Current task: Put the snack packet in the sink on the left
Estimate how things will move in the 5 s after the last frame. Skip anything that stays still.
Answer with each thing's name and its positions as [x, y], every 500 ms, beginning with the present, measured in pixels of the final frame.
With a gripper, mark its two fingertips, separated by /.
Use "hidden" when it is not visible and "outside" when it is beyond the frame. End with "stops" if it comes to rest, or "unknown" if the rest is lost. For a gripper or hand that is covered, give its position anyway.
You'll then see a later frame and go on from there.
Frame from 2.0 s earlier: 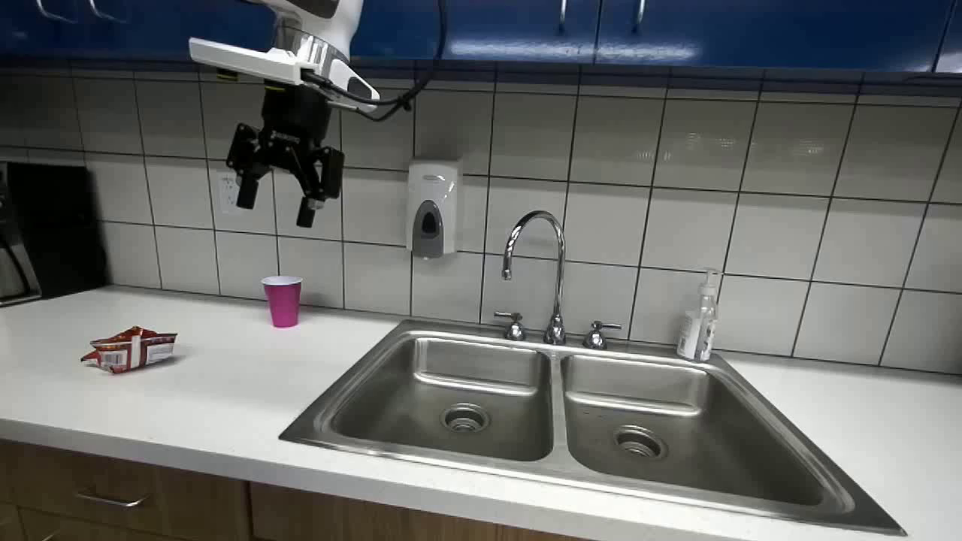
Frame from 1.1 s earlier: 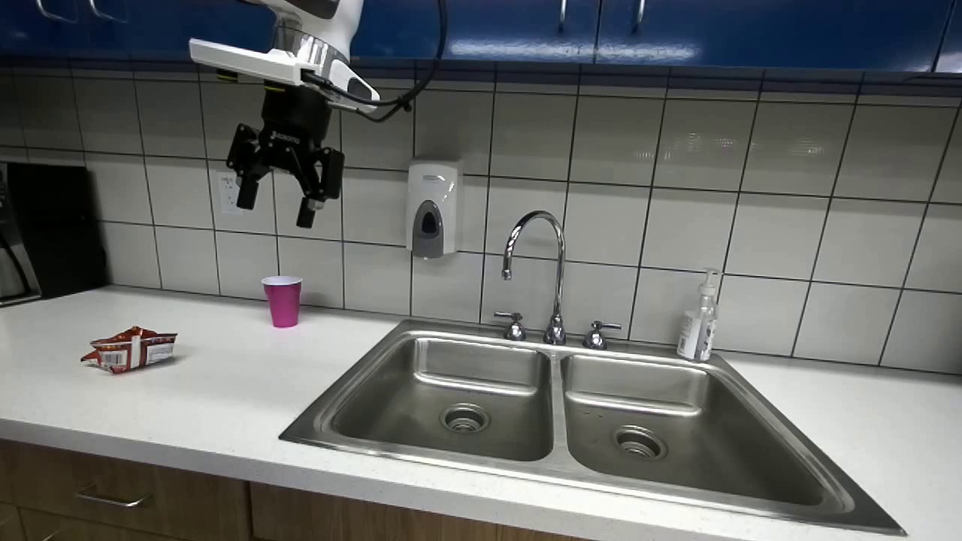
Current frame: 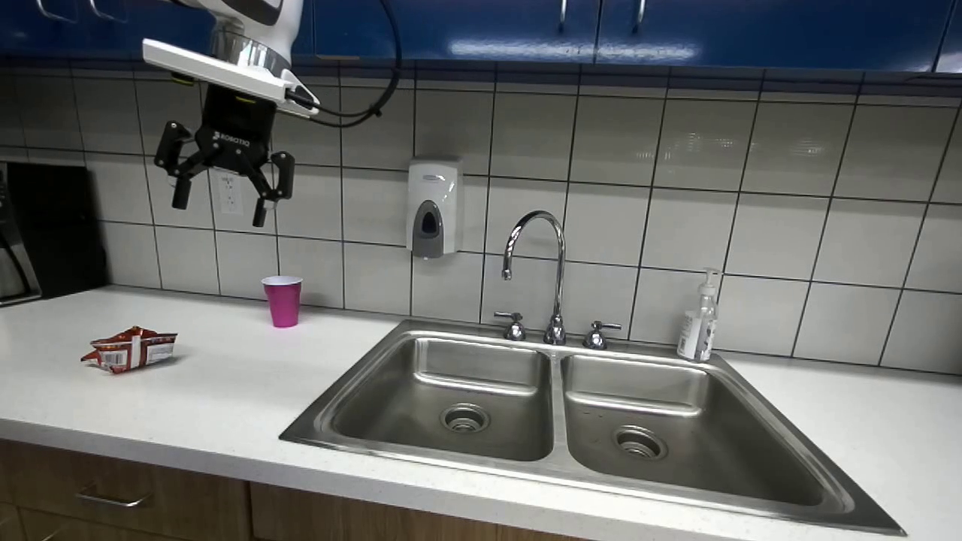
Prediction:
gripper: [258, 227]/[185, 210] [217, 232]/[137, 220] [204, 242]/[128, 239] [192, 257]/[118, 258] [183, 270]/[112, 274] [174, 285]/[105, 289] [161, 294]/[94, 299] [150, 305]/[84, 311] [148, 317]/[83, 324] [151, 322]/[88, 330] [155, 328]/[95, 335]

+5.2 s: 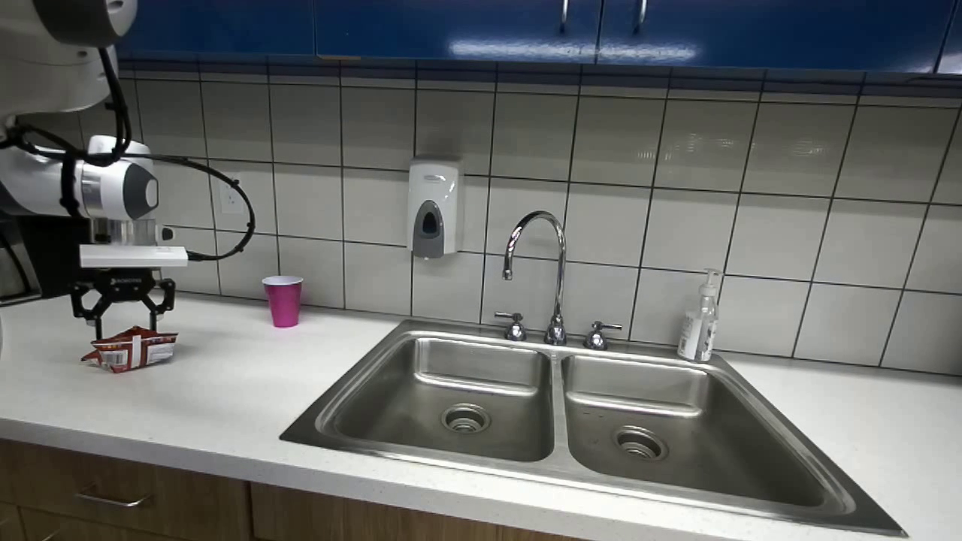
red and white snack packet: [131, 350] [129, 351] [136, 342] [156, 317] [177, 292] [224, 282] [277, 281] [327, 287] [382, 307] [417, 332] [429, 359]
gripper: [152, 331]/[101, 337] [136, 337]/[121, 339] [129, 338]/[129, 338] [133, 309]/[132, 309] [167, 274]/[167, 274] [227, 270]/[226, 270] [277, 267]/[277, 267] [326, 273]/[325, 273] [386, 294]/[386, 294] [421, 319]/[421, 319] [435, 347]/[434, 347]

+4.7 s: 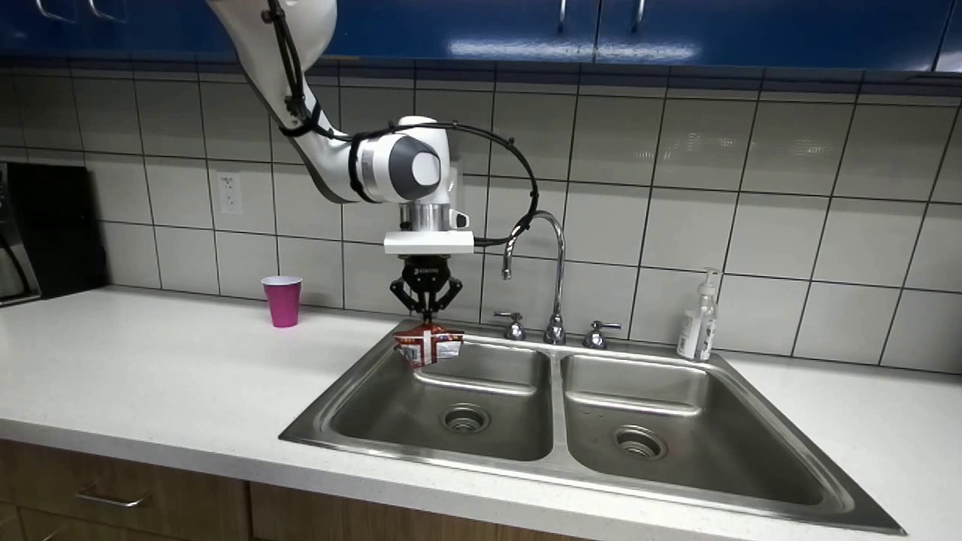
red and white snack packet: [428, 344] [430, 372] [431, 400] [428, 416] [422, 423] [415, 430] stops
gripper: [428, 332]/[428, 332] [439, 360]/[438, 360] [435, 391]/[434, 391] [432, 410]/[432, 410] [425, 429]/[425, 429] [430, 430]/[413, 431] [447, 408]/[406, 409] [459, 364]/[416, 366] [426, 329]/[378, 330] [387, 312]/[328, 306] [371, 285]/[299, 269]

